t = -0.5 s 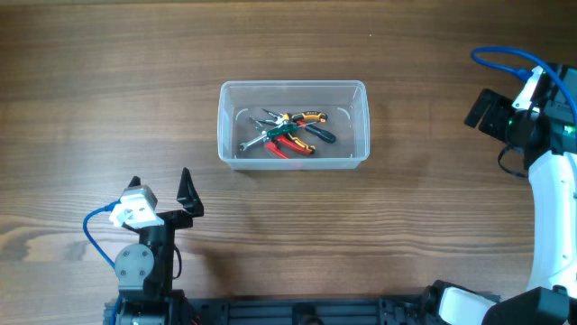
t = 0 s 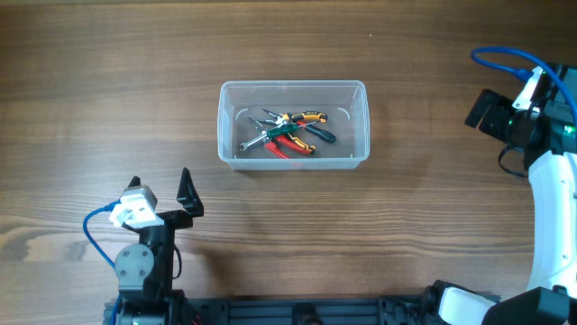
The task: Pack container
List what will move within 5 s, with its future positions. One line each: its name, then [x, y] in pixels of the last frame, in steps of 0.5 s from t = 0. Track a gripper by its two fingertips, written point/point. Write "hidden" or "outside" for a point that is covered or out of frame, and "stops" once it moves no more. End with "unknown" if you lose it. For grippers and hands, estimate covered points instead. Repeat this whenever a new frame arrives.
robot's right gripper: [476, 108]/[521, 128] [523, 50]/outside [456, 121]/[516, 120] [444, 157]/[503, 150] [427, 158]/[480, 153] [411, 165]/[458, 162] [408, 168]/[458, 163] stops

